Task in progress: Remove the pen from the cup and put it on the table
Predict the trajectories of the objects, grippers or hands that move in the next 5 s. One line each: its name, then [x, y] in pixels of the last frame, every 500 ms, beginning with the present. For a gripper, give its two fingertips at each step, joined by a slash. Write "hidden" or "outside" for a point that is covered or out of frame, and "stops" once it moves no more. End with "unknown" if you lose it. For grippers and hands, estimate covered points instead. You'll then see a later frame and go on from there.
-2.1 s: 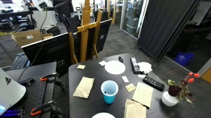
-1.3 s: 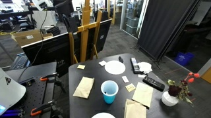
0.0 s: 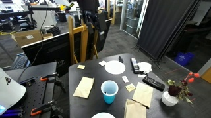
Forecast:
gripper: [102, 38]/[92, 33] [109, 50]/[97, 44] [107, 68]/[96, 59] [107, 79]/[96, 67] [106, 82]/[95, 71] [107, 80]/[94, 70] [107, 80]/[94, 70] [107, 84]/[94, 75] [112, 86]/[101, 79] [114, 87]/[107, 81] [117, 87]/[111, 83]

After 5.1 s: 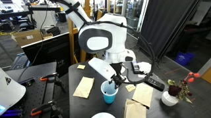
black marker pen: [108, 96] [108, 96] [108, 96] [108, 96] [108, 96] [108, 97] [109, 96] [110, 96] [112, 87] [114, 75] [111, 67]
gripper: [117, 88]/[111, 83] [117, 90]/[111, 85] [115, 90]/[110, 86] [112, 92]/[107, 87] [111, 93]/[106, 89] [111, 95]/[106, 90] [108, 94]/[107, 92] [110, 93]/[109, 92] [111, 85]/[110, 84] [114, 71]/[112, 70] [111, 62]/[110, 61]

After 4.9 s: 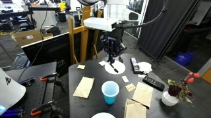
black marker pen: [113, 68] [106, 65] [100, 59] [104, 62] [108, 65] [111, 68] [114, 72] [115, 77] [113, 81] stops
gripper: [113, 63]/[111, 62] [106, 62]/[105, 61] [99, 58]/[98, 57] [98, 55]/[98, 55] [104, 62]/[103, 61] [109, 66]/[108, 65] [113, 69]/[113, 68] [113, 73]/[113, 72] [112, 75]/[113, 70] [110, 70]/[111, 63] [109, 63]/[107, 57]

